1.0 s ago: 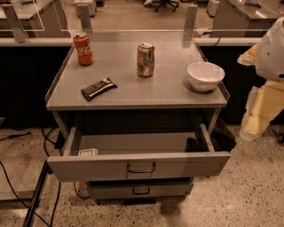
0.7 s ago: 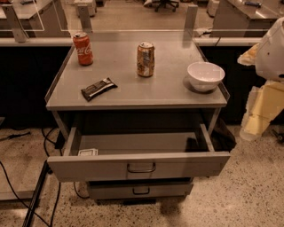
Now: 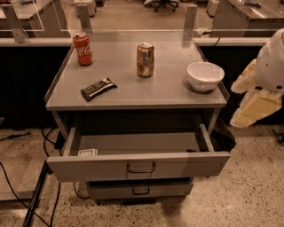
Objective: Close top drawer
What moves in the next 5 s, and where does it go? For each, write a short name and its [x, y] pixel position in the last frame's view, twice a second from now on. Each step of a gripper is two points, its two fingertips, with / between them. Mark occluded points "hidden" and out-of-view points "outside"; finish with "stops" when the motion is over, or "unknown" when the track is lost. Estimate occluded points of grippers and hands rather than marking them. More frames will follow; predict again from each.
white robot gripper with yellow fingers: [232, 90]/[233, 124] [224, 115]/[225, 134] [216, 140]/[217, 145] [217, 147]/[218, 152] [217, 163]/[218, 168] [215, 177]/[216, 182] [212, 184]/[213, 188] [204, 178]/[205, 183] [197, 173]/[197, 177] [191, 167]/[191, 170] [188, 161]/[188, 165]

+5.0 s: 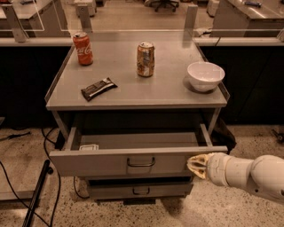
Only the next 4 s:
gray drawer with metal handle: [139, 147] [139, 142] [139, 137] [139, 132] [138, 130] stops
white robot gripper with yellow fingers: [188, 161]/[188, 165] [186, 155]/[186, 158] [183, 148]/[183, 151] [181, 140]/[181, 144] [180, 137]/[180, 141] [179, 137]/[179, 140] [181, 141]/[181, 145] [186, 150]/[186, 154] [185, 154]/[185, 158]

